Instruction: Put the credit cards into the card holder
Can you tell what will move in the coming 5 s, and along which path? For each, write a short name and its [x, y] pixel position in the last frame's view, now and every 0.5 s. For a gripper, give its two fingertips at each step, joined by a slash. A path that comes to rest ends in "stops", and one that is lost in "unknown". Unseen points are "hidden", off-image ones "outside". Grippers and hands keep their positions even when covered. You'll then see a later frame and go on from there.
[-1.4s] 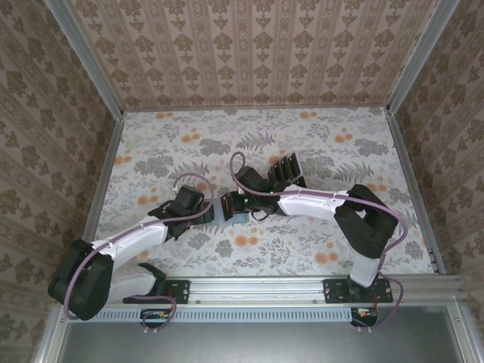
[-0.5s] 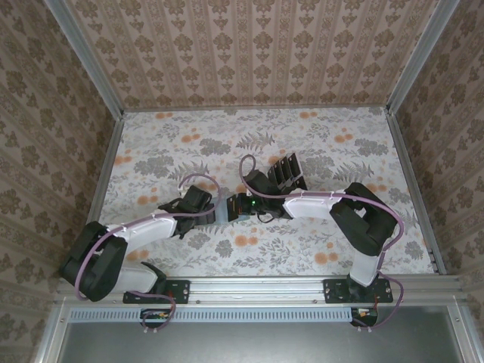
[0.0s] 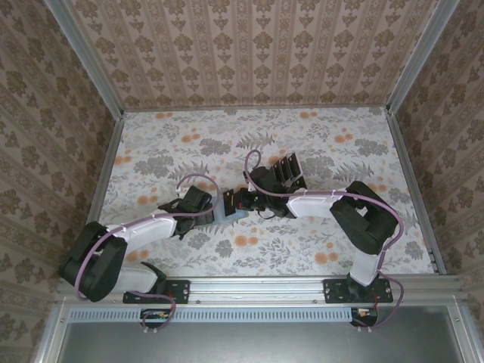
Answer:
robot's right gripper: [233, 201]/[234, 201] [231, 198]/[232, 198] [231, 201]/[232, 201] [230, 204]/[230, 204] [233, 207]/[233, 207] [232, 208]/[232, 208] [229, 207]/[229, 207] [228, 206]/[228, 206] [224, 203]/[231, 205] [225, 203]/[235, 205] [223, 209]/[234, 208]

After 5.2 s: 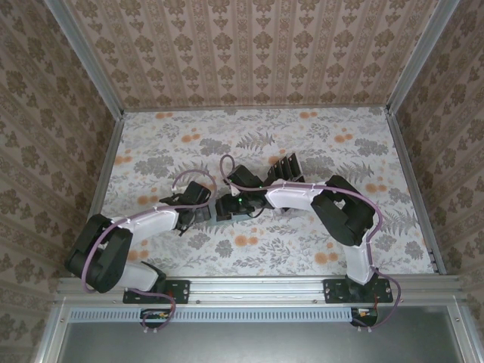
robot's right gripper: [219, 211]/[231, 210] [227, 206]/[239, 205] [228, 204]/[238, 203] [225, 204]/[233, 204] [219, 205]/[226, 205] [219, 203]/[229, 202] [221, 204]/[231, 204] [221, 208]/[230, 207] [214, 209]/[224, 209] [216, 210]/[228, 209] [219, 210]/[226, 210]

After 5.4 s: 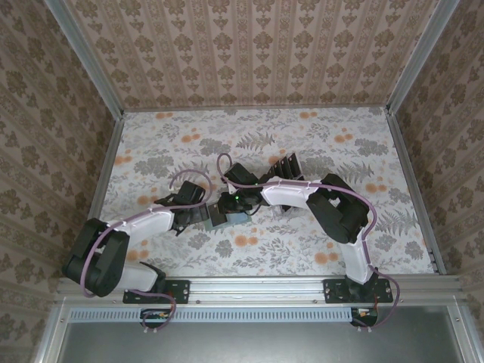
robot's left gripper: [176, 218]/[200, 212] [175, 216]/[200, 210] [171, 212]/[197, 205] [171, 223]/[196, 217] [173, 224]/[198, 218] [173, 222]/[198, 216] [169, 214]/[194, 206] [169, 221]/[194, 214] [171, 226]/[196, 220] stops

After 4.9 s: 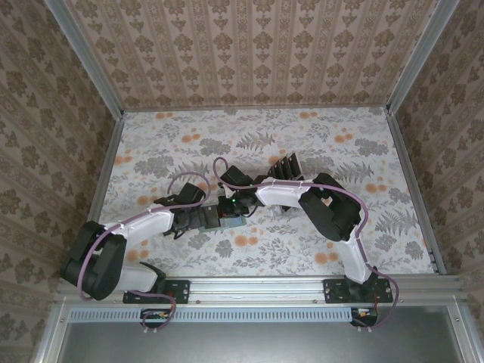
robot's left gripper: [172, 226]/[197, 219] [164, 218]/[189, 208] [166, 214]/[191, 204] [175, 213]/[201, 206] [183, 213]/[208, 207] [187, 218]/[213, 212] [188, 217]/[214, 212] [187, 217]/[213, 212] [188, 218]/[214, 213] [189, 215]/[215, 211] [184, 219]/[211, 215]
robot's right gripper: [219, 216]/[221, 216] [218, 216]/[219, 215] [218, 210]/[227, 209] [226, 209]/[237, 207] [226, 208]/[239, 207] [223, 205]/[234, 206] [226, 209]/[239, 208] [226, 213]/[238, 211] [223, 210]/[235, 210] stops

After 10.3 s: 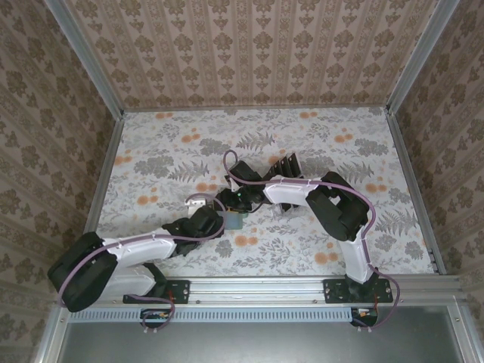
robot's left gripper: [191, 222]/[216, 221] [191, 222]/[216, 220] [191, 222]/[215, 220] [190, 222]/[216, 220] [177, 214]/[204, 207] [166, 216]/[192, 207] [167, 216]/[193, 207] [173, 209]/[197, 201] [181, 204]/[204, 196] [187, 212]/[209, 204] [190, 219]/[211, 210]
robot's right gripper: [216, 209]/[228, 210] [218, 205]/[230, 206] [221, 208]/[234, 210] [221, 209]/[233, 210] [214, 203]/[227, 205] [198, 206]/[211, 207] [201, 206]/[214, 206] [245, 183]/[259, 183] [261, 192]/[277, 189] [262, 192]/[277, 188] [273, 193]/[287, 188]

